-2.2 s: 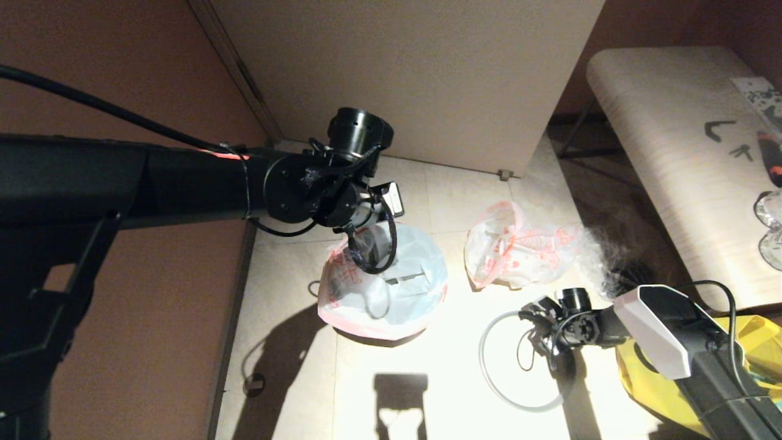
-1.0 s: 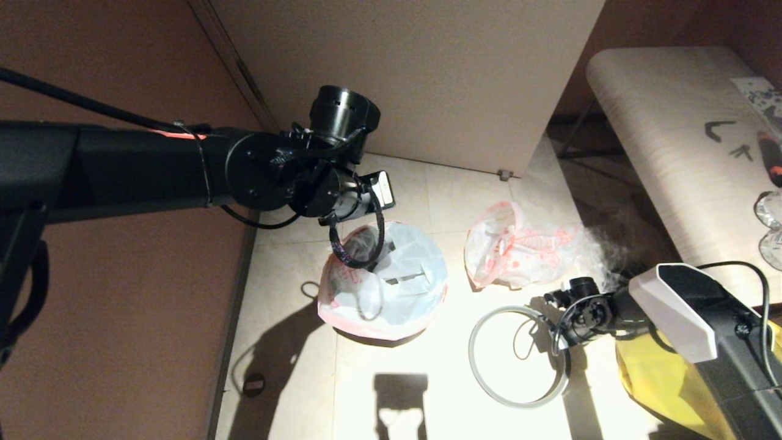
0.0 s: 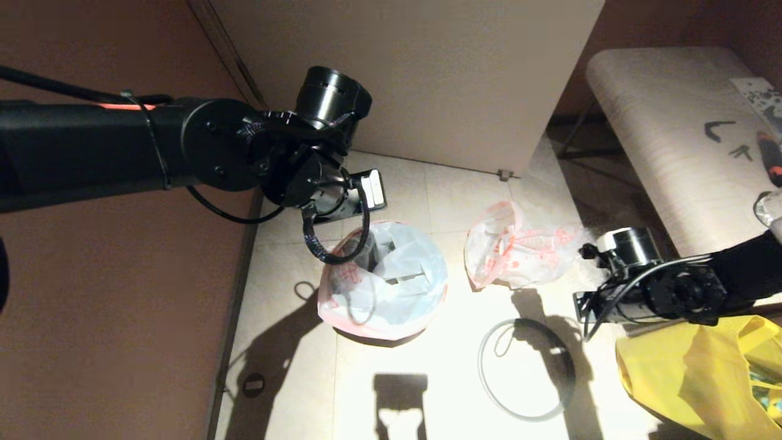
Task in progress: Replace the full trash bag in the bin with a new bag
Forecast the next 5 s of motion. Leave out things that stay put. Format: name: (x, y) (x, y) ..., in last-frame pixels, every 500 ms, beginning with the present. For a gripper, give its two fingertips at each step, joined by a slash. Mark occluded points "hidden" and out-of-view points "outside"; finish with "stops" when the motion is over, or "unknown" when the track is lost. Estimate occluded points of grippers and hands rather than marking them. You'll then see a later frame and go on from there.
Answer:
gray plastic bin ring: (527, 369) (527, 369) (527, 369) (527, 369) (520, 366) (523, 374) (533, 367) (555, 334) (527, 268) (435, 229) (392, 284)
robot's left gripper: (359, 206)/(361, 206) (363, 212)/(365, 212) (368, 219)/(369, 219) (365, 217)/(366, 217) (363, 216)/(364, 216) (364, 217)/(365, 217) (369, 215)/(370, 215) (361, 199)/(362, 199) (344, 178)/(345, 178) (317, 149)/(318, 148) (317, 149)/(318, 149)
robot's right gripper: (586, 308)/(587, 308) (562, 318)/(563, 318) (552, 339)/(573, 332) (549, 343)/(572, 334) (558, 345)/(559, 344) (564, 353)/(565, 353) (583, 352)/(584, 352) (618, 316)/(619, 316) (613, 253)/(615, 253) (502, 212)/(503, 212) (451, 264)/(452, 263)

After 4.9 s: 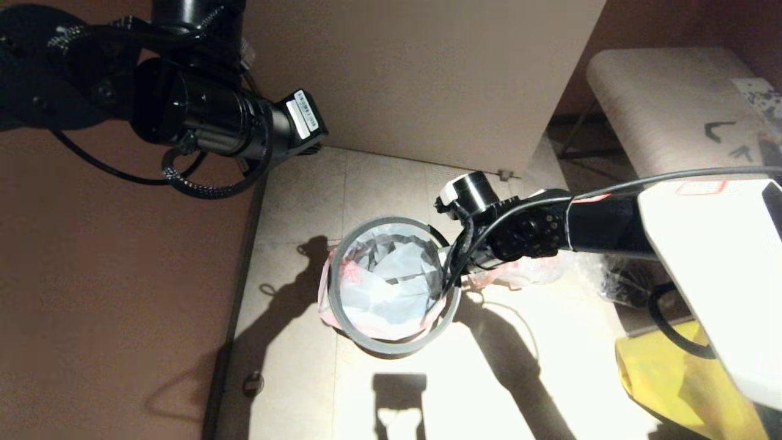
gray plastic bin ring: (393, 285) (386, 280) (384, 278) (388, 281) (386, 277) (386, 271) (380, 268) (378, 269) stops
robot's right gripper: (454, 261)/(455, 261) (436, 262)/(438, 262) (442, 258)/(443, 258) (445, 260)/(446, 260) (444, 257)/(445, 257) (444, 247)/(445, 247) (437, 248)/(438, 248) (433, 245)/(435, 244) (437, 252)/(438, 252) stops

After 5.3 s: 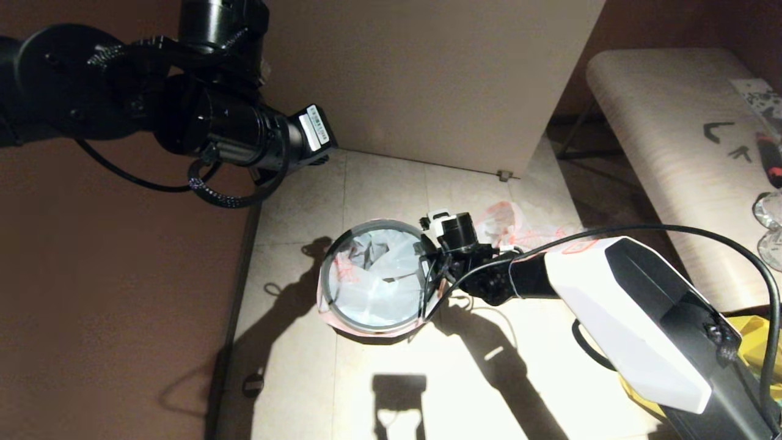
robot's left gripper: (324, 158)/(325, 158) (325, 160)/(326, 159) (325, 159)/(326, 159) (325, 159)/(326, 159) (321, 174)/(322, 174) (339, 244)/(340, 243) (344, 271)/(345, 270) (339, 285)/(340, 285) (346, 297)/(346, 297) (350, 309)/(350, 308) (345, 287)/(346, 287)
robot's right gripper: (440, 256)/(441, 256) (446, 255)/(448, 254) (440, 257)/(441, 257) (436, 265)/(439, 264) (420, 258)/(449, 251) (429, 269)/(453, 269) (446, 273)/(447, 273) (435, 271)/(436, 271) (432, 277)/(432, 277) (431, 277)/(432, 277) (446, 247)/(447, 247)

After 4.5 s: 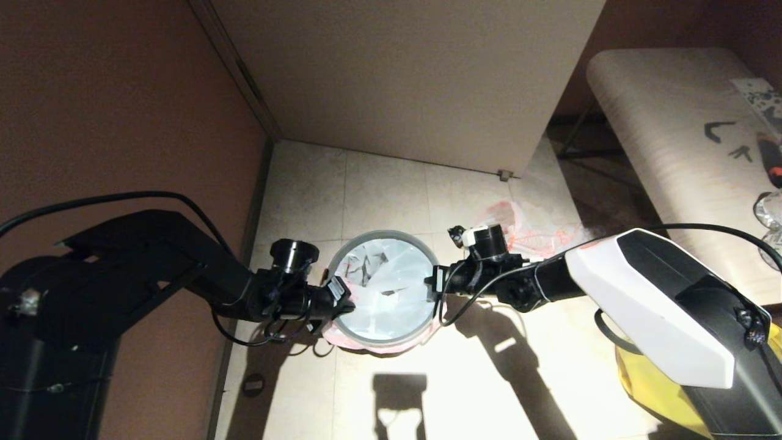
robot's left gripper: (350, 308)/(350, 308) (346, 291)/(347, 290) (313, 243)/(314, 242) (217, 278)/(218, 277) (100, 347)/(101, 347) outside outside outside outside outside outside
robot's right gripper: (432, 278)/(432, 278) (442, 250)/(443, 250) (525, 219)/(526, 219) (599, 224)/(600, 224) (704, 251)/(706, 251) outside outside outside outside outside outside

